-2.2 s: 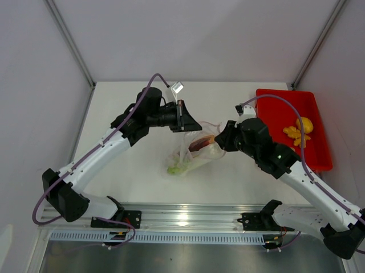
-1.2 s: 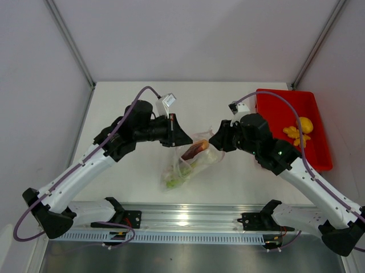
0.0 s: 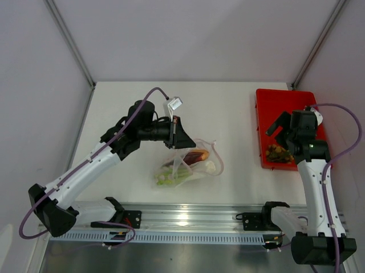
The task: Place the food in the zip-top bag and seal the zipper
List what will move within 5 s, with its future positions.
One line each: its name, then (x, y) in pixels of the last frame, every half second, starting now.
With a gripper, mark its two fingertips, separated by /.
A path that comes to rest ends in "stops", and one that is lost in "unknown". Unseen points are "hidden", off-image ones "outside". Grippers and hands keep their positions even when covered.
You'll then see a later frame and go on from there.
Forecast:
clear zip-top bag: (189, 164) (189, 163) (191, 159) (191, 158) (191, 158) (191, 158) (190, 158) (188, 157) (187, 156) stops
longan bunch with leaves: (280, 154) (280, 154) (280, 154) (280, 153) (280, 153) (279, 152) (276, 148) (255, 136) (232, 124) (216, 133) (213, 141)
green celery stalks: (185, 173) (184, 173) (187, 169) (187, 169) (187, 169) (186, 169) (185, 169) (184, 168) (182, 167) stops
dark red and orange meat slice: (189, 158) (189, 157) (191, 153) (191, 151) (190, 152) (190, 152) (188, 152) (186, 152) (184, 151) stops
robot's left gripper: (195, 145)/(195, 145) (198, 145)/(198, 145) (199, 137)/(199, 137) (199, 137)/(199, 137) (199, 137)/(199, 137) (199, 137)/(199, 137) (198, 137)/(198, 137) (198, 135)/(198, 135) stops
robot's right gripper: (270, 131)/(288, 145) (256, 142)/(272, 153) (258, 143)/(273, 154) (265, 153)/(277, 162) (266, 155)/(274, 162) (269, 157)/(271, 159) (271, 154)/(271, 154) (274, 136)/(274, 136) (246, 133)/(246, 133) (232, 144)/(232, 144) (228, 155)/(228, 155)

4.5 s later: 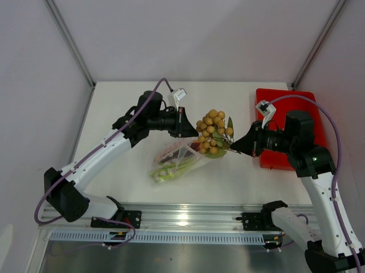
clear zip-top bag: (186, 157) (185, 156) (184, 157) (183, 158) (182, 159) (178, 156) (178, 159) (180, 166) (180, 163) (179, 161) (176, 162)
longan bunch with leaves: (215, 134) (212, 142) (210, 146) (208, 150) (205, 154) (199, 157) (196, 158) (195, 158) (195, 159) (195, 162) (193, 167)
green celery stalks: (181, 167) (181, 166) (181, 168) (181, 170) (180, 171) (175, 166) (174, 168) (174, 176) (175, 171) (174, 169) (171, 169)
dark red and orange meat slice: (182, 151) (182, 151) (182, 153) (182, 154) (182, 155) (178, 152) (178, 153) (177, 162) (178, 158) (178, 156) (175, 155)
robot's left gripper: (198, 134)/(198, 134) (197, 133)/(197, 133) (196, 135)/(196, 135) (195, 137)/(195, 137) (195, 134)/(195, 134) (194, 135)/(194, 135) (190, 136)/(190, 136) (190, 141)/(190, 141) stops
robot's right gripper: (231, 145)/(231, 145) (228, 156)/(228, 156) (221, 164)/(221, 164) (226, 159)/(226, 159) (222, 165)/(222, 165) (216, 167)/(216, 167) (213, 164)/(213, 164) (205, 154)/(205, 154) (201, 152)/(201, 152) (209, 152)/(209, 152) (204, 167)/(204, 167)

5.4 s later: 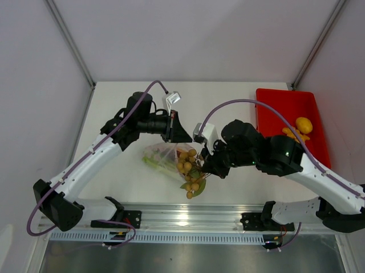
longan bunch with leaves: (192, 172) (194, 166) (197, 162) (221, 155) (273, 136) (282, 149) (278, 138) (275, 134) (273, 133) (266, 133) (239, 144)
green celery stalks: (168, 169) (169, 167) (169, 166) (168, 164) (168, 164) (168, 164) (168, 164) (168, 164) (167, 163) (166, 161) (171, 163)
robot's left gripper: (192, 140)/(192, 140) (190, 140)/(190, 140) (187, 138)/(187, 138) (194, 141)/(194, 141) (196, 136)/(196, 136) (195, 154)/(202, 159) (191, 165)/(203, 178) (192, 168)/(204, 182) (192, 175)/(197, 181) (192, 174)/(192, 174) (186, 143)/(186, 143)
robot's right gripper: (202, 169)/(202, 169) (207, 160)/(207, 160) (213, 151)/(213, 151) (228, 152)/(228, 152) (285, 124)/(285, 124) (289, 143)/(289, 143) (284, 137)/(284, 137) (281, 135)/(281, 135) (280, 134)/(280, 134) (275, 134)/(275, 134) (240, 138)/(240, 138)

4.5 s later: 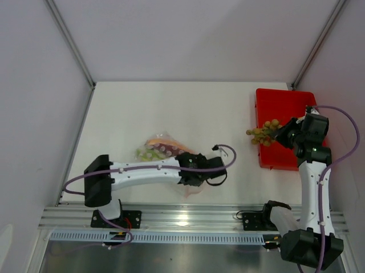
clear zip-top bag: (173, 163) (177, 162) (180, 162) (182, 164) (181, 169) (190, 166) (190, 165) (189, 162) (190, 163) (183, 170) (185, 167)
longan bunch with leaves: (265, 133) (237, 145) (208, 158) (190, 166) (190, 165) (189, 163) (190, 162) (183, 166) (183, 165) (178, 171) (181, 169)
green celery stalks: (167, 160) (171, 164) (176, 167) (179, 171) (177, 176) (183, 175) (187, 175) (184, 173) (184, 174) (178, 182) (181, 181)
dark red and orange meat slice: (172, 150) hidden hidden hidden hidden (205, 171) (203, 167) (198, 164) hidden hidden hidden
robot's left gripper: (194, 172)/(194, 172) (186, 143)/(186, 143) (183, 142)/(183, 142) (186, 147)/(186, 147) (188, 151)/(188, 151) (198, 146)/(198, 146) (198, 145)/(198, 145) (198, 140)/(198, 140) (193, 141)/(193, 141) (192, 150)/(192, 150) (193, 148)/(193, 148)
robot's right gripper: (272, 133)/(272, 133) (236, 141)/(236, 141) (220, 159)/(220, 159) (209, 159)/(209, 159) (208, 155)/(208, 155) (206, 154)/(206, 154) (207, 152)/(207, 152) (195, 168)/(195, 168) (204, 154)/(204, 154) (190, 162)/(190, 162) (187, 169)/(187, 169)

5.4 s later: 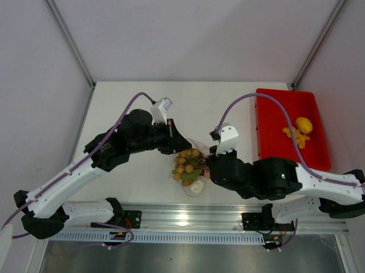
clear zip-top bag: (190, 167) (184, 169) (195, 166) (189, 167) (198, 166) (189, 160) (195, 160) (212, 165) (196, 168) (192, 159) (190, 151)
longan bunch with leaves: (189, 167) (177, 169) (189, 166) (190, 167) (195, 165) (190, 159) (194, 155) (207, 167) (192, 174) (190, 164) (184, 158)
green celery stalks: (191, 180) hidden hidden (186, 176) (200, 179) (184, 169) (196, 172) (227, 180) (200, 179) (196, 173) (193, 166)
dark red and orange meat slice: (203, 169) hidden hidden hidden hidden (200, 161) (204, 157) (219, 155) (192, 154) (194, 147) (190, 141)
robot's left gripper: (191, 145)/(191, 145) (193, 149)/(193, 149) (189, 147)/(189, 147) (193, 147)/(193, 147) (195, 142)/(195, 142) (196, 137)/(196, 137) (197, 137)/(197, 137) (188, 148)/(188, 148) (185, 152)/(185, 152) (181, 151)/(181, 151) (178, 149)/(178, 149)
robot's right gripper: (207, 159)/(207, 159) (191, 164)/(191, 164) (204, 155)/(204, 155) (192, 162)/(192, 162) (196, 167)/(206, 160) (212, 175)/(222, 169) (207, 174)/(207, 174) (219, 139)/(219, 139) (201, 146)/(201, 146) (201, 144)/(201, 144) (201, 137)/(201, 137)

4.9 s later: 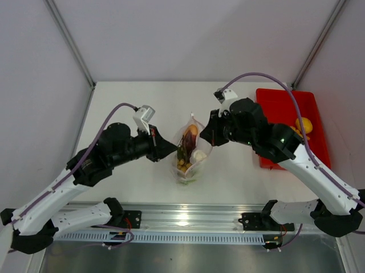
clear zip-top bag: (190, 150) (192, 155) (191, 155) (192, 156) (193, 157) (194, 157) (196, 158) (196, 160) (196, 162) (195, 163) (192, 164)
longan bunch with leaves: (184, 158) (186, 157) (185, 158) (186, 159) (188, 160) (189, 161) (191, 162) (191, 163) (191, 164) (190, 164) (187, 165)
green celery stalks: (193, 165) (194, 169) (193, 169) (194, 170) (196, 171) (196, 172) (197, 173) (197, 175) (196, 177) (195, 178) (191, 179)
dark red and orange meat slice: (190, 140) (193, 146) (194, 146) (195, 147) (197, 148) (198, 148) (200, 149) (202, 151) (202, 153) (202, 155) (201, 157)
yellow lemon: (304, 125) (304, 125) hidden hidden (304, 125) (304, 125) (304, 125) (303, 124) (302, 119) (300, 116) hidden
robot's right gripper: (201, 134)/(201, 134) (194, 132)/(202, 129) (246, 89)/(268, 94) (287, 108)/(304, 122) (297, 133)/(310, 147) (297, 137)/(309, 149) (298, 140)/(307, 151) (296, 141)/(305, 151) (298, 140)/(303, 145) (295, 140)/(295, 140) (287, 117)/(297, 125)

